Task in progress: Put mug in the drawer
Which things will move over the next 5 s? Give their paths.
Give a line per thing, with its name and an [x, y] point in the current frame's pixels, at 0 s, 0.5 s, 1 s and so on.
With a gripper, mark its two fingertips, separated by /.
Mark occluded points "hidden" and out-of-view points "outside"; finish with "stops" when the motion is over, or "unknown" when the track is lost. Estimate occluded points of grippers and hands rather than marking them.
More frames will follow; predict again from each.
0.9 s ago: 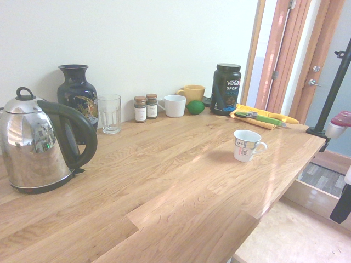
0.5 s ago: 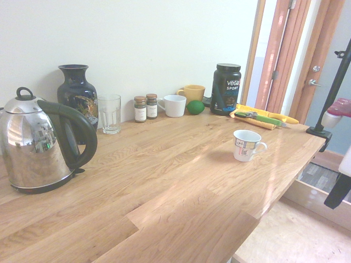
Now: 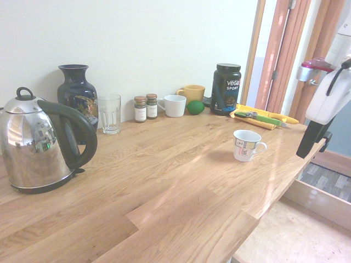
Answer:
white patterned mug: [247, 146] [247, 146] [247, 146] [247, 146] [247, 146] [249, 149] [249, 149] [249, 150] [248, 152] [249, 152] [254, 149]
robot gripper: [301, 157]/[317, 142] [258, 132]/[276, 121] [238, 132]/[256, 123] [232, 145]/[251, 135] [229, 162]/[250, 150] [228, 167]/[251, 155] [229, 166]/[250, 155] [232, 165]/[247, 157] [236, 164]/[244, 159] [237, 163]/[243, 159] [243, 154]/[249, 151]

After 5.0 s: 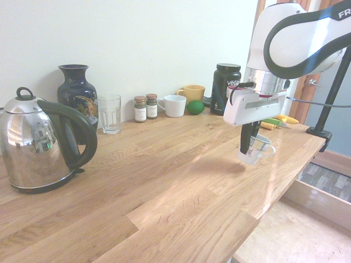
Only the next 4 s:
white patterned mug: [254, 149] [279, 141] [335, 149] hidden [347, 223] [339, 243] [338, 249] stops
robot gripper: [243, 153]/[250, 150] [268, 145]/[274, 141] [334, 157]/[340, 152] outside outside [338, 254]/[343, 249] [337, 262]/[342, 256] [335, 262]/[343, 255] [332, 262]/[346, 250]

